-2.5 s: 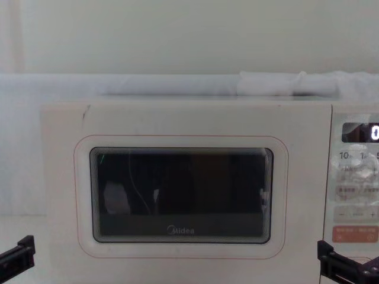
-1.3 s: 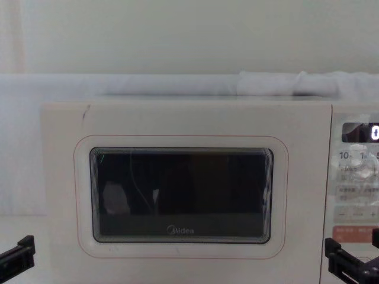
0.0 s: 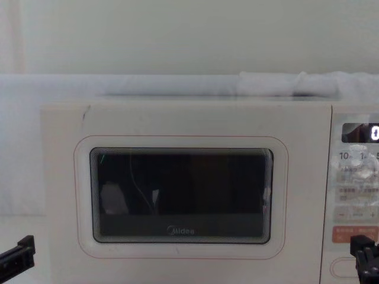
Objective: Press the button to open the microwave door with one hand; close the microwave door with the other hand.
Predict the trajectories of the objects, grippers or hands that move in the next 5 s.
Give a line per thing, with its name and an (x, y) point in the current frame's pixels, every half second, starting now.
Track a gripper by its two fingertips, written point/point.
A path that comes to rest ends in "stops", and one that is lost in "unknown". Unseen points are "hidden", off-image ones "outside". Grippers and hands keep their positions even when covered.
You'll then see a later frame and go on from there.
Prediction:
right gripper: (355, 243)/(361, 242) (355, 238)/(361, 237) (355, 231)/(362, 230) outside (377, 263)/(377, 262) (364, 256)/(370, 255) (361, 261)/(366, 260) (359, 264)/(364, 263) (358, 264)/(363, 264) (355, 264)/(360, 264) (351, 264)/(356, 264)

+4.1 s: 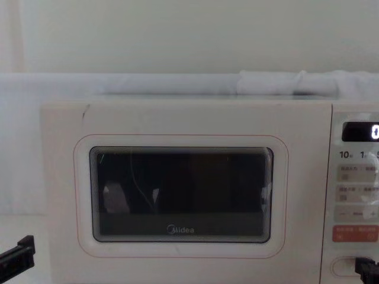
white microwave door with window: (185, 194) (184, 194) (184, 194) (181, 194) (179, 194) (169, 195) (106, 199) (43, 203) (30, 201) stops
right gripper: (358, 264)/(363, 264) (354, 264)/(359, 264) (350, 264)/(355, 264) (343, 263)/(349, 262) (338, 262)/(344, 261) (341, 263)/(347, 262) (354, 264)/(360, 264) (368, 266)/(373, 265) (370, 267)/(375, 267) outside outside

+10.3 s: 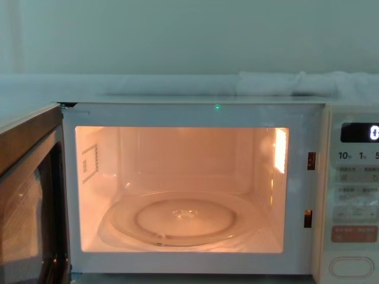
white microwave door with window: (30, 201) (30, 201) (30, 201) (37, 206) (116, 208) (180, 203) (190, 200) (193, 199) (192, 197) (191, 196) (189, 195)
left gripper: outside outside outside (23, 146)/(19, 143) (80, 145)/(75, 142) (168, 142)/(162, 139) (220, 145)/(214, 143) (249, 137)/(243, 135) (268, 140)/(262, 138) (275, 141)/(269, 139) (269, 132)/(264, 130)

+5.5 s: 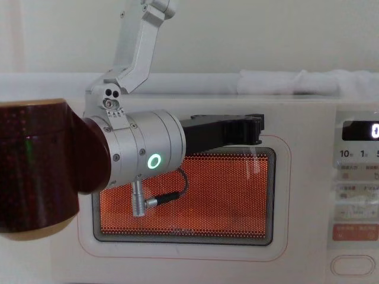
left gripper: (262, 123)/(258, 121) (264, 125)/(259, 123) (257, 125)/(252, 124) (204, 139)/(198, 137) (150, 153)/(144, 150) (97, 166)/(89, 163) outside outside outside outside outside

